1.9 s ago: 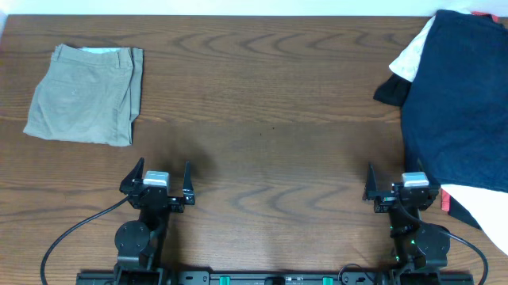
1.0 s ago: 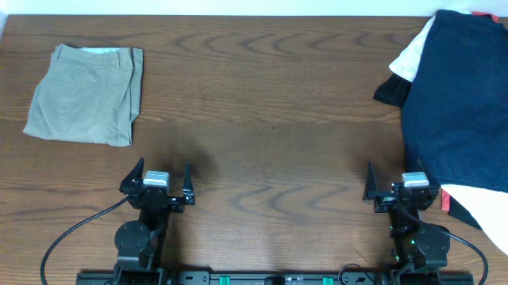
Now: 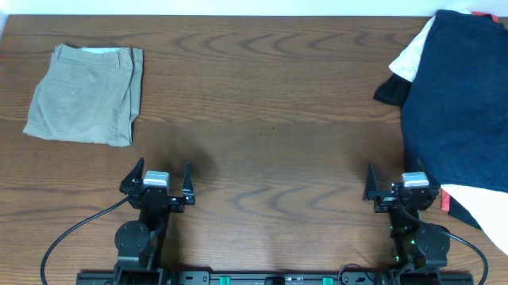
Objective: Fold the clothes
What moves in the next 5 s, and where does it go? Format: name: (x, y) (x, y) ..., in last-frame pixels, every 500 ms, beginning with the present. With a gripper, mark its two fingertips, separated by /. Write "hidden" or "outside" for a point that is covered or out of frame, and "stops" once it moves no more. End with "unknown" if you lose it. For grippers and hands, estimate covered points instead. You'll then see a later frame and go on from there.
navy blue shorts: (459, 105) (459, 105) (459, 105) (459, 105) (459, 105) (459, 105) (456, 108) (441, 123) (425, 138) stops
left gripper: (142, 158)/(187, 162) (142, 159)/(187, 162) (137, 160)/(187, 161) (128, 153)/(184, 153) stops
right gripper: (370, 163)/(419, 160) (370, 162)/(420, 159) (375, 160)/(425, 157) (384, 144)/(439, 142) (392, 120)/(446, 123) (396, 114)/(442, 120) (391, 128)/(426, 134) (379, 136)/(394, 140) (359, 127)/(381, 131) (358, 86)/(399, 88) (360, 79)/(403, 81)

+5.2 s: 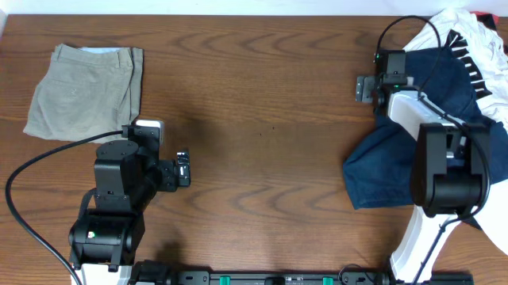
navy blue shorts: (425, 138) (416, 136) (384, 131) (337, 166) (318, 176) (306, 180) (308, 177) (326, 172) (359, 170) (393, 168) (393, 158)
white Puma T-shirt: (467, 127) (465, 125) (459, 120) (389, 131) (361, 129) (361, 128) (365, 127) (387, 130) (424, 142) (462, 154) (464, 157)
black garment: (448, 123) (448, 123) hidden hidden (333, 130) (333, 128) (337, 126) (360, 127) (402, 136) (444, 144) (444, 144)
red garment: (468, 114) (466, 115) (456, 117) (391, 122) (367, 123) (367, 123) (370, 122) (391, 127) (430, 143) (468, 158) (471, 160)
right gripper: (361, 85)/(401, 87) (371, 84)/(388, 85) (373, 67)/(378, 65) (304, 108)/(310, 100) (303, 114)/(313, 97) (311, 111)/(324, 89) (315, 109)/(322, 97) (336, 108)/(341, 105) (377, 112)/(384, 111) (418, 116)/(427, 117) (403, 111)/(407, 110)

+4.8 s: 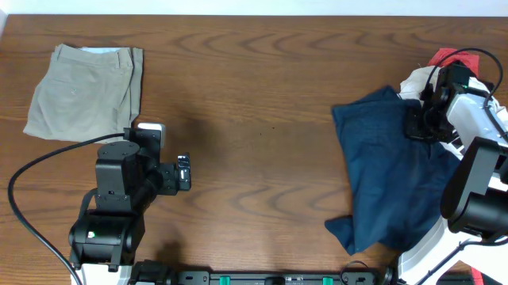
navy blue shorts: (393, 168) (393, 142) (297, 119) (298, 119) (300, 120) (301, 120) (303, 130) (322, 141) (362, 130) (370, 127) (370, 126)
left gripper: (128, 154)/(185, 154) (128, 154)/(185, 154) (128, 154)/(185, 154) (128, 154)/(185, 154) (128, 154)/(185, 154) (128, 154)/(185, 154) (128, 154)/(185, 154) (128, 154)/(185, 154) (128, 154)/(185, 154) (153, 142)/(206, 150) (198, 116)/(228, 127)
right gripper: (411, 127)/(417, 129) (390, 87)/(392, 82) (317, 73)/(320, 68) (283, 111)/(296, 99) (249, 149)/(273, 130) (248, 160)/(266, 146) (267, 148)/(274, 143) (312, 121)/(317, 119) (389, 76)/(395, 78) (390, 89)/(428, 96) (423, 98)/(464, 112)

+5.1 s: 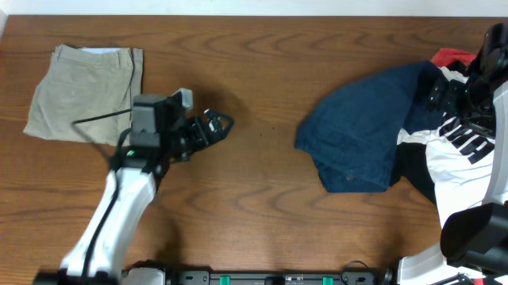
navy blue shorts: (370, 126) (370, 126) (370, 126) (370, 126) (371, 126) (370, 125) (367, 122) (320, 113) (274, 106) (232, 107) (280, 133)
black garment: (435, 146) (435, 146) (435, 146) (435, 146) (435, 146) (435, 146) (433, 146) (427, 146) (423, 146) (426, 144) (437, 141)
left gripper: (208, 111)/(232, 121) (256, 113)/(278, 126) (283, 118)/(302, 132) (299, 130)/(302, 134) (303, 131)/(304, 135) (304, 137)/(305, 141) (298, 126)/(300, 130) (252, 110)/(253, 114) (216, 84)/(217, 88) (226, 62)/(227, 66) (278, 90)/(278, 95)
right gripper: (433, 98)/(472, 115) (430, 102)/(470, 118) (429, 105)/(470, 120) (429, 105)/(470, 120) (429, 105)/(470, 120) (429, 104)/(469, 120) (427, 103)/(467, 119) (415, 111)/(449, 123) (388, 129)/(416, 137) (383, 140)/(396, 144) (440, 131)/(447, 138)

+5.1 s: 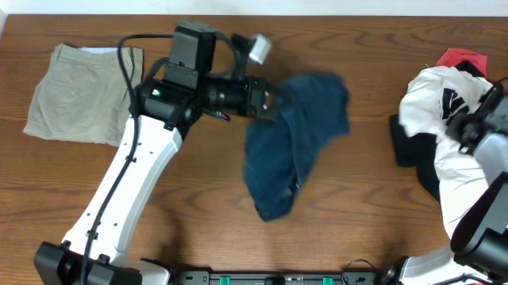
navy blue shorts: (292, 139) (306, 174) (278, 174) (274, 188) (278, 180) (298, 143) (293, 137) (283, 140) (276, 152) stops
left gripper: (290, 97)/(290, 102) (296, 126)/(295, 131) (292, 130)/(291, 136) (290, 133)/(289, 139) (281, 132)/(281, 138) (264, 108)/(263, 113) (247, 126)/(246, 131) (231, 155)/(229, 161) (216, 188)/(214, 193) stops
right gripper: (452, 128)/(459, 136) (381, 79)/(386, 93) (331, 113)/(337, 129) (316, 125)/(327, 141) (322, 123)/(333, 133) (328, 83)/(333, 88) (364, 82)/(375, 89) (387, 91)/(406, 101) (330, 101)/(353, 109) (296, 112)/(322, 115) (265, 122)/(292, 120)

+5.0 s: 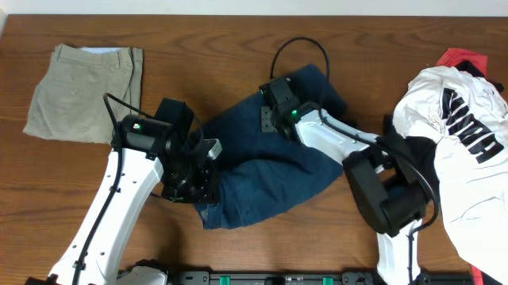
navy blue shorts: (273, 154) (280, 148) (289, 141) (295, 117) (301, 98) (297, 95) (268, 89) (238, 83) (241, 102) (240, 113) (240, 113)
left gripper: (216, 192)/(214, 197) (213, 172)/(211, 177) (209, 147)/(207, 152) (187, 107)/(186, 112) (159, 89)/(159, 95) (180, 55)/(180, 61) (177, 84)/(176, 89) (174, 113)/(172, 117) (179, 154)/(176, 157) (190, 176)/(187, 178) (190, 177)/(187, 180)
right gripper: (265, 122)/(292, 120) (306, 114)/(322, 115) (355, 105)/(362, 108) (408, 84)/(411, 88) (453, 60)/(457, 65) (434, 49)/(440, 54) (412, 67)/(431, 72) (390, 85)/(422, 90) (343, 108)/(370, 115) (332, 133)/(359, 137) (341, 150)/(368, 154)

